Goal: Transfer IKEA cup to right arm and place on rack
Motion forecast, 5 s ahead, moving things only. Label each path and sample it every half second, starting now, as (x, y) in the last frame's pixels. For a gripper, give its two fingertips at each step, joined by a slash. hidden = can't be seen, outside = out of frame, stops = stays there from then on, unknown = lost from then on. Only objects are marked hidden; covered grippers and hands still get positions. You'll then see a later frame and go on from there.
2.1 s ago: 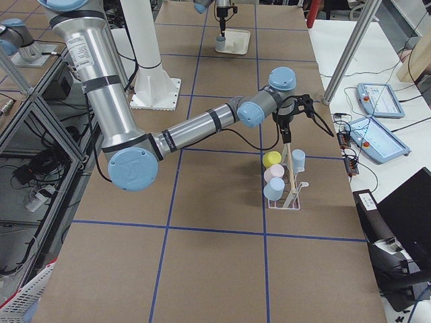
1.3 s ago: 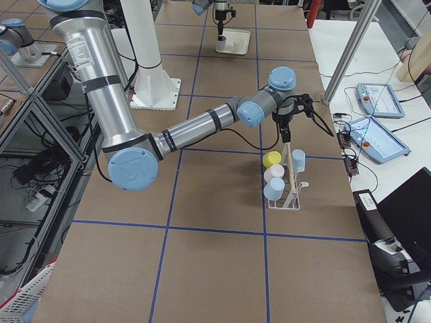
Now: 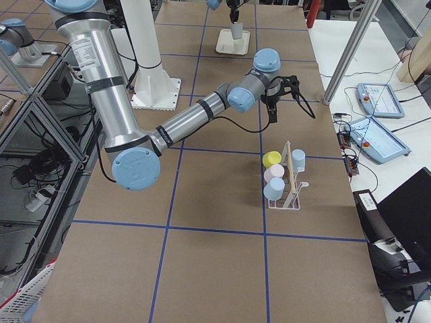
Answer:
robot's left gripper: (235, 31)/(235, 31) (238, 41)/(238, 41) (237, 47)/(237, 46) (231, 47)/(232, 47) (232, 42)/(232, 41) (229, 37)/(229, 36) (225, 37)/(225, 36) (225, 37)/(225, 36) (225, 36)/(225, 36) (226, 37)/(226, 36) (224, 44)/(232, 28)
robot's right gripper: (270, 103)/(273, 121) (262, 78)/(261, 98) (250, 58)/(247, 79) (241, 42)/(239, 63) (236, 28)/(234, 49) (236, 25)/(233, 45) (235, 23)/(232, 43) (233, 23)/(230, 42) stops

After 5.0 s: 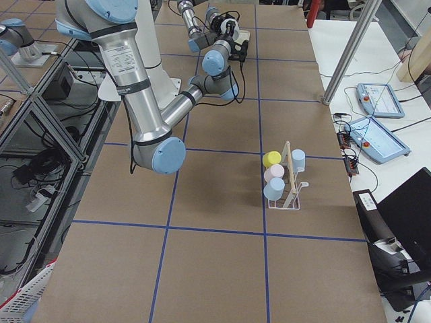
grey cup: (229, 29) (252, 54) (276, 79) (296, 107) (311, 139) (315, 149) (315, 155) (312, 159) (309, 163) (306, 167) (303, 171)
robot's left gripper: (224, 44)/(232, 27) (233, 43)/(241, 27) (244, 42)/(251, 27) (246, 45)/(252, 31) (249, 47)/(253, 35) (254, 42)/(256, 31) stops
robot's right gripper: (233, 25)/(231, 39) (248, 36)/(247, 50) (276, 74)/(277, 88) (301, 96)/(304, 111) (311, 126)/(315, 141) (317, 142)/(320, 156) (316, 149)/(319, 163) (313, 151)/(316, 165) (310, 154)/(313, 168) (307, 158)/(310, 171) (305, 161)/(308, 175)

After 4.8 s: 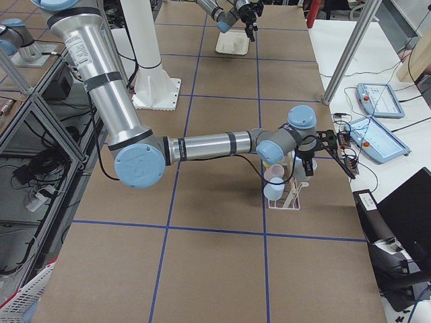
cream cup: (238, 45) (238, 45) (238, 45) (238, 45) (238, 45) (238, 45) (239, 44) (240, 43) (240, 41) (244, 34) (247, 32)
robot's left gripper: (253, 42)/(256, 32) (253, 41)/(256, 31) (257, 33)/(259, 25) (262, 25)/(262, 22) (260, 23)/(259, 26) (247, 28)/(247, 32) (242, 35)/(241, 40) (240, 41)/(240, 45) (241, 40)/(241, 41) (245, 28)/(245, 28) (246, 38)/(246, 38)
robot's right gripper: (306, 160)/(309, 173) (304, 158)/(308, 176) (305, 151)/(309, 170) (302, 145)/(306, 164) (296, 143)/(300, 162) (292, 134)/(295, 154) (289, 132)/(291, 152) (288, 132)/(290, 152) (288, 132)/(290, 152) (288, 123)/(289, 143) (276, 89)/(272, 109)

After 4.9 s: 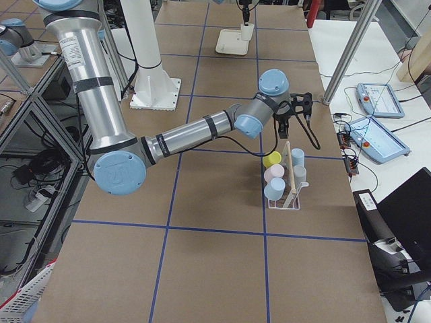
cream cup: (247, 32) (245, 32) (242, 32) (239, 29) (235, 27) (231, 24) (230, 26) (228, 28) stops
robot's left gripper: (246, 36)/(246, 36) (246, 41)/(246, 41) (241, 40)/(241, 39) (233, 33)/(234, 33) (231, 29)/(231, 28) (228, 30)/(228, 30) (225, 33)/(226, 32) (225, 36)/(225, 35) stops
robot's right gripper: (280, 97)/(277, 117) (262, 64)/(258, 86) (245, 45)/(243, 66) (237, 23)/(235, 44) (234, 19)/(231, 39) (232, 17)/(229, 37) (231, 18)/(229, 38) (229, 21)/(226, 40) (229, 24)/(226, 42) stops

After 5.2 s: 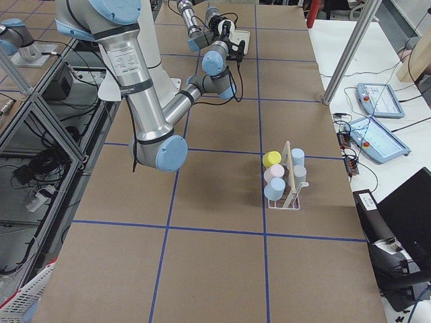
cream cup: (226, 29) (230, 33) (233, 38) (240, 47) (264, 78) (288, 110) (304, 136) (309, 155) (315, 175) (312, 180) (309, 184)
robot's left gripper: (223, 37)/(224, 37) (223, 38)/(224, 35) (221, 44)/(229, 28) (233, 45)/(239, 29) (253, 40)/(256, 30) (267, 24)/(268, 22) (272, 4)/(269, 9) outside/(263, 7) (261, 0)/(259, 8) stops
robot's right gripper: (229, 25)/(226, 42) (229, 26)/(227, 40) (230, 26)/(228, 40) (245, 44)/(244, 59) (269, 72)/(270, 88) (290, 101)/(292, 116) (310, 131)/(314, 146) (320, 157)/(325, 172) (317, 164)/(321, 179) (313, 168)/(317, 183) (310, 172)/(314, 187)

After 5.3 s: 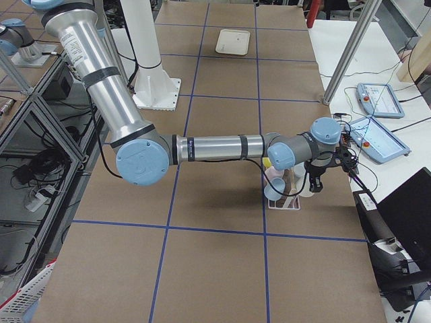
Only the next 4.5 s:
robot's left gripper: (259, 0)/(257, 7) (259, 0)/(257, 8) (257, 3)/(255, 9) (252, 3)/(250, 9) (250, 0)/(248, 5) outside/(246, 2) outside/(245, 2) outside/(245, 2) outside outside
robot's right gripper: (309, 174)/(312, 189) (307, 172)/(311, 191) (308, 167)/(313, 187) (296, 171)/(300, 192) (267, 180)/(269, 202) (250, 171)/(251, 192) (242, 180)/(241, 201) (245, 180)/(244, 202) (245, 182)/(243, 204) (247, 175)/(246, 198)

